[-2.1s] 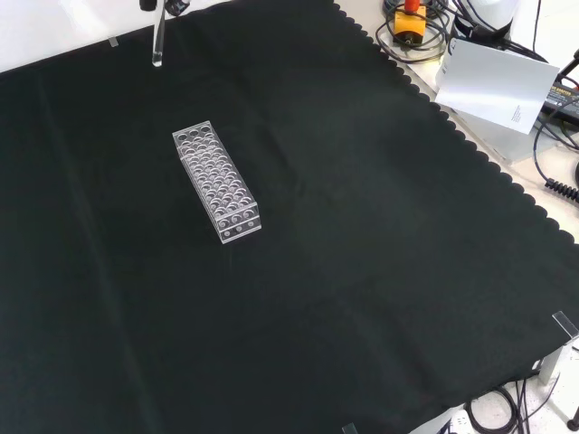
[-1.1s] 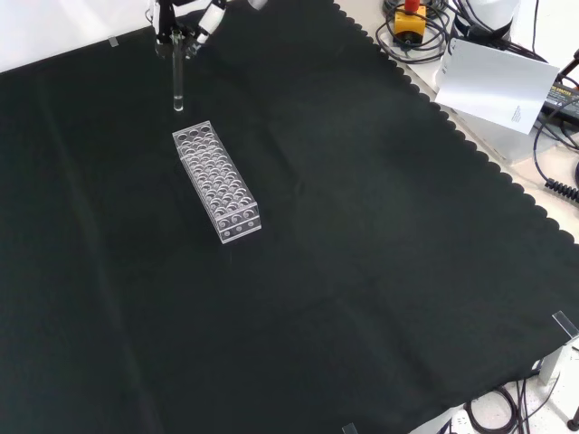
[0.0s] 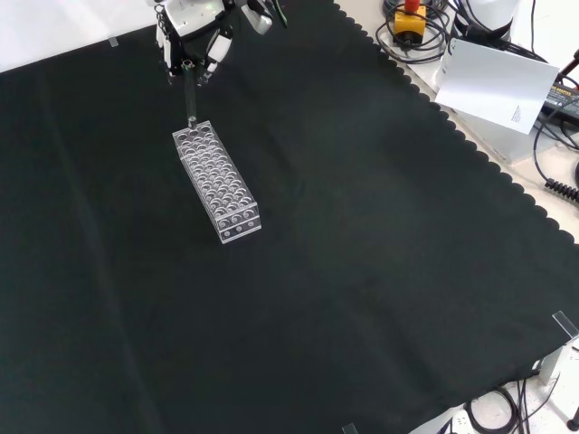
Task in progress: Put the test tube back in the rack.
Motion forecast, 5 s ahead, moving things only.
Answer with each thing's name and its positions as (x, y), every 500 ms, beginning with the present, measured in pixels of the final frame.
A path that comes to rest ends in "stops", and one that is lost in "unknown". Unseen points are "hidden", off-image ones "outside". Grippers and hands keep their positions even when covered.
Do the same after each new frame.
clear glass test tube: (190, 96) (188, 100) (186, 104) (185, 108) (181, 109) (184, 113) stops
robot's hand: (199, 69) (199, 77) (187, 95) (183, 98) (174, 94) (181, 103) (184, 108) (179, 102) (180, 104) (179, 108) (176, 104)

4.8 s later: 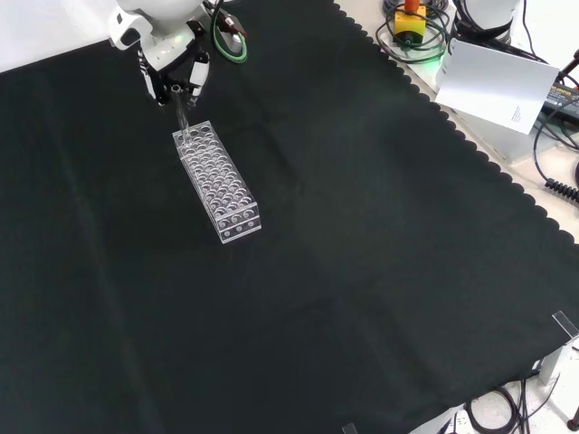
clear glass test tube: (182, 116) (183, 116) (183, 117) (183, 119) (184, 120) (186, 125) (186, 128) (185, 130) (186, 133) (191, 139) (194, 140)
robot's hand: (178, 107) (175, 103) (179, 108) (181, 111) (182, 112) (185, 116) (185, 120) (183, 123) (182, 126) (191, 138) (197, 141)

